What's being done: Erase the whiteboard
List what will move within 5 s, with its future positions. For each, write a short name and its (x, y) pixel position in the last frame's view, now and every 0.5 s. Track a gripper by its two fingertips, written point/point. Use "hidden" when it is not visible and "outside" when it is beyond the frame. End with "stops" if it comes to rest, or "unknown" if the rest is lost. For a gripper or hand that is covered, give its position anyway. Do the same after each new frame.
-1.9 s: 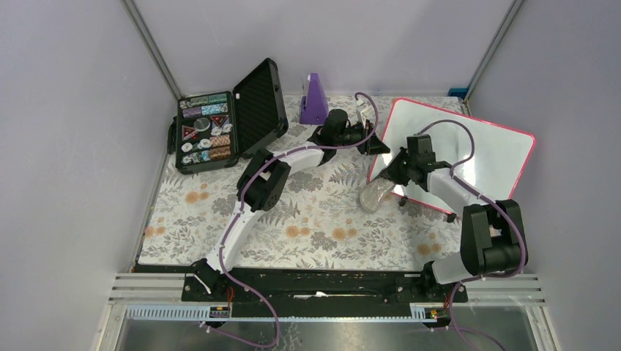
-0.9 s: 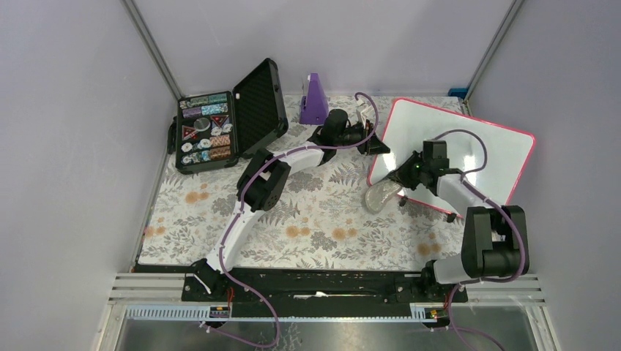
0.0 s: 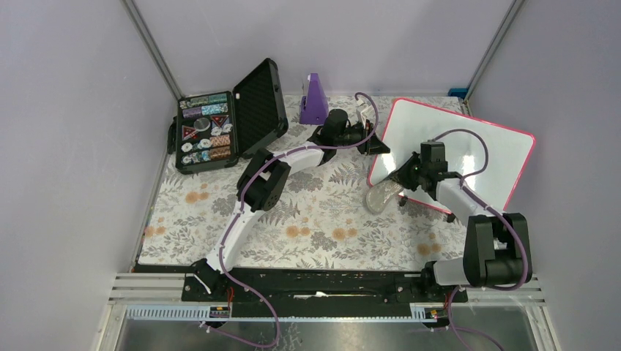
silver sponge: (382, 195) (391, 194) (388, 191) (418, 189) (402, 191) (406, 194) (407, 193) (414, 193) (416, 194) (426, 194) (419, 195)
robot's right gripper: (392, 176)/(392, 176) (432, 180)/(432, 180) (398, 172)/(398, 172) (440, 176)/(440, 176) (395, 177)/(395, 177) (436, 182)/(436, 182) (407, 180)/(407, 180) (446, 182)/(446, 182) (436, 180)/(436, 180) (426, 175)/(426, 175) (451, 183)/(451, 183)

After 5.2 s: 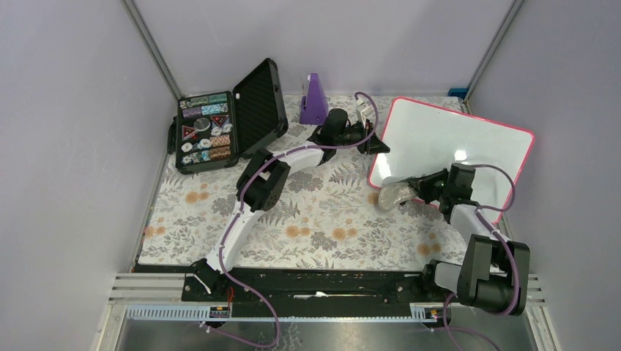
silver sponge: (397, 195) (430, 197) (423, 196) (429, 197) (429, 194) (440, 189) (430, 184) (406, 174) (452, 191) (433, 196) (376, 190)
robot's right gripper: (410, 180)/(410, 180) (448, 189)/(448, 189) (417, 184)/(417, 184) (454, 193)/(454, 193) (419, 175)/(419, 176) (448, 175)/(448, 175) (445, 172)/(445, 172) (404, 153)/(404, 153) (472, 185)/(472, 185) (445, 170)/(445, 170) (378, 170)/(378, 170)

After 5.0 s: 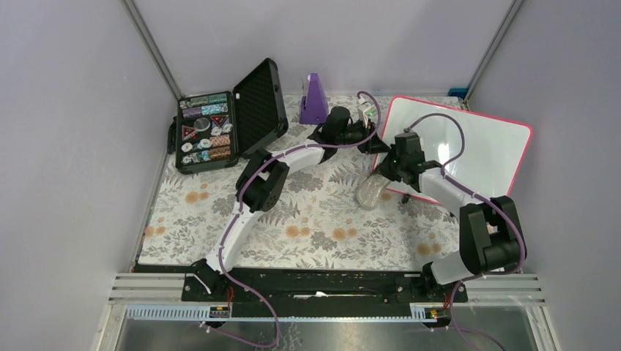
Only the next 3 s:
silver sponge: (372, 190) (378, 215) (377, 219) (365, 221) (343, 218) (328, 210) (328, 209)
robot's left gripper: (387, 147)/(389, 149) (386, 146)/(390, 150) (367, 140)/(379, 150) (310, 133)/(328, 136) (258, 159)/(279, 166) (234, 171)/(259, 175) (209, 150)/(236, 153)
robot's right gripper: (377, 170)/(377, 170) (381, 194)/(381, 194) (378, 200)/(378, 200) (358, 205)/(358, 205) (334, 197)/(334, 197) (327, 185)/(352, 183) (391, 146)/(422, 140)

